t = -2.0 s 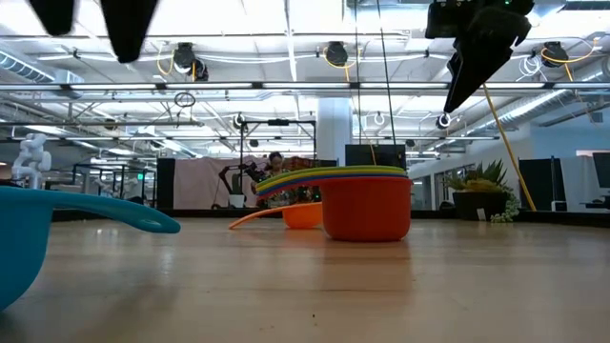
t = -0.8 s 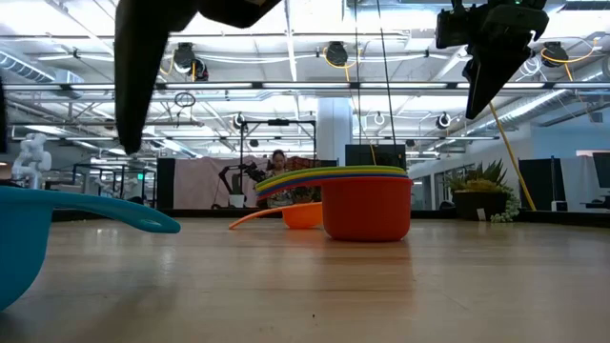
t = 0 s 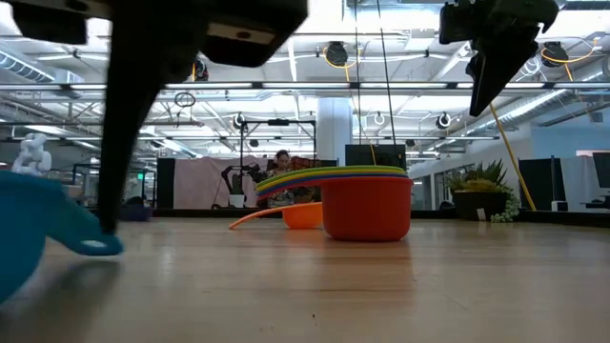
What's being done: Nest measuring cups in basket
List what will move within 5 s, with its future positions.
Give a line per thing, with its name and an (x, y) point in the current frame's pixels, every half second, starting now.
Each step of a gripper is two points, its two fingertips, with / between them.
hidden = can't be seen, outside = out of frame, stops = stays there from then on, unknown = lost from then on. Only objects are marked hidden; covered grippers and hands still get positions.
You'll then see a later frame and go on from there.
teal measuring cup: (27, 229) (89, 237) (214, 165) (325, 109) (380, 116) (355, 131) (357, 137) (359, 144) (361, 159) (363, 175) (363, 175)
robot's left gripper: (108, 232)/outside (187, 223)/(182, 224) (253, 157)/(252, 157) (343, 89)/(343, 88) (374, 110)/(374, 110) (343, 124)/(344, 124) (340, 124)/(341, 124) (343, 130)/(344, 129) (348, 153)/(351, 152) (336, 159)/(356, 156) (302, 134)/(312, 135)
robot's right gripper: (477, 108)/(473, 115) (475, 106)/(470, 114) (475, 106)/(470, 114) (470, 104)/(466, 112) (469, 104)/(464, 112) (467, 103)/(459, 110) (455, 96)/(446, 104) (446, 91)/(436, 98) (445, 91)/(436, 98) (445, 91)/(436, 98) (440, 94)/(433, 99)

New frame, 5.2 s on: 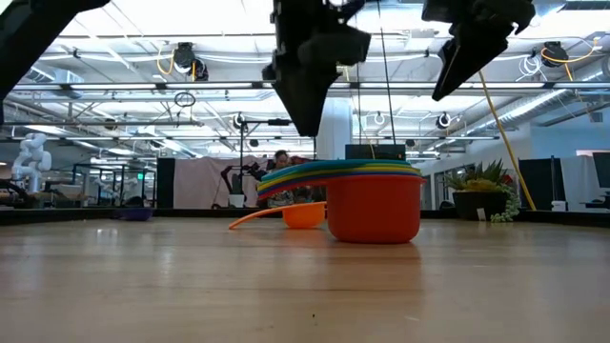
orange measuring cup: (296, 215) (296, 215) (295, 215) (289, 214) (308, 128) (329, 122) (349, 116) (350, 118) (352, 140) (359, 170) (359, 170)
robot's left gripper: (304, 135)/(311, 136) (310, 187)/(317, 189) (312, 214)/(319, 218) (303, 223)/(304, 223) (328, 131)/(328, 131) (376, 70)/(377, 69) (390, 97)/(391, 97) (383, 110)/(384, 110) (389, 112)/(399, 106) (399, 106)/(409, 99) (403, 91)/(410, 83)

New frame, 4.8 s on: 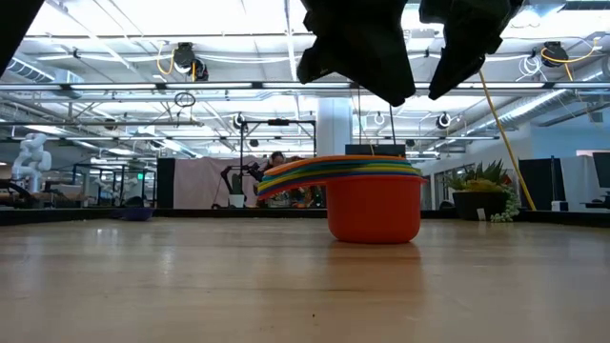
robot's left gripper: (401, 102)/(409, 96) (391, 45)/(397, 34) (365, 23)/(370, 10) (338, 160)/(338, 160) (333, 174)/(334, 174) (336, 175)/(336, 175) (335, 177)/(336, 177) (334, 176)/(335, 176) (335, 175)/(335, 175) (312, 178)/(312, 179) (303, 175)/(303, 176)
robot's right gripper: (430, 91)/(431, 98) (424, 93)/(428, 100) (424, 93)/(427, 100) (424, 93)/(426, 99) (391, 119)/(394, 124) (358, 161)/(358, 168) (322, 156)/(318, 162) (317, 164)/(311, 172) (326, 168)/(321, 175) (327, 169)/(325, 172) (327, 170)/(326, 171)

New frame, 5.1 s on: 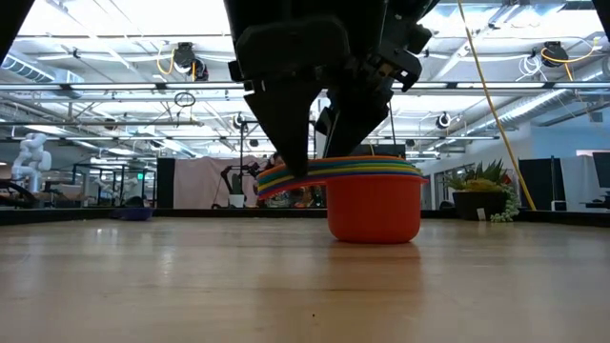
purple measuring cup: (134, 213) (134, 213) (134, 213) (134, 213) (134, 213) (134, 213) (134, 213) (134, 213) (135, 213) (135, 214) (154, 202)
robot's left gripper: (300, 175)/(300, 175) (270, 198)/(270, 199) (214, 112)/(214, 113) (162, 112)/(162, 113) (138, 153)/(132, 158) (118, 189)/(120, 197) (133, 188)/(129, 198) (128, 197)/(124, 209) (133, 204)/(128, 215) (134, 219)/(130, 223) (138, 224)/(138, 224)
robot's right gripper: (327, 170)/(326, 171) (327, 170)/(326, 171) (327, 161)/(327, 161) (363, 84)/(359, 86) (432, 95)/(420, 107) (438, 85)/(424, 98) (444, 89)/(429, 102) (450, 85)/(433, 99) (450, 85)/(433, 99) (450, 85)/(434, 100) (457, 94)/(438, 105)

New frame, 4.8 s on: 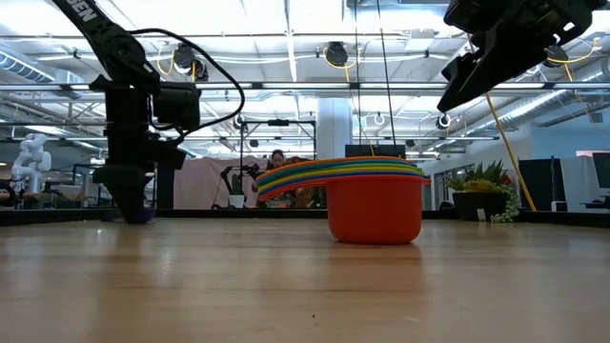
purple measuring cup: (133, 214) (185, 184) (281, 57) (326, 68) (332, 96) (340, 121) (348, 145) (355, 165) stops
robot's left gripper: (132, 222)/(131, 224) (196, 189)/(196, 189) (304, 31)/(305, 30) (357, 55)/(358, 54) (369, 83)/(370, 82) (382, 104)/(383, 103) (388, 103)/(394, 99) (381, 109)/(401, 95) (291, 124)/(300, 123) outside outside
robot's right gripper: (459, 94)/(440, 107) (449, 91)/(432, 103) (444, 91)/(432, 106) (468, 109)/(454, 121) (466, 103)/(451, 113) (465, 102)/(450, 111) (466, 103)/(453, 114) (467, 103)/(453, 114) (475, 111)/(457, 122) (439, 59)/(413, 77) (410, 57)/(385, 72)

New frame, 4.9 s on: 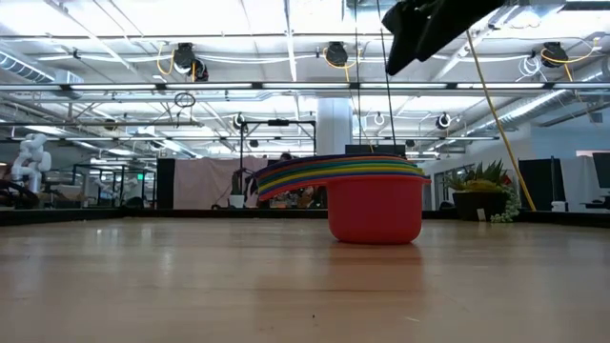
robot's left gripper: outside outside outside outside outside outside outside (173, 4)/outside (236, 61)/(230, 43) (276, 67)/(273, 54) (296, 122)/(294, 109)
robot's right gripper: (416, 60)/(390, 74) (381, 60)/(364, 77) (331, 66)/(320, 86) (311, 115)/(302, 133) (289, 111)/(288, 131) (286, 138)/(292, 153) (276, 142)/(284, 158) (267, 124)/(275, 137) (350, 97)/(353, 103) (435, 109)/(438, 120) (464, 100)/(458, 114)

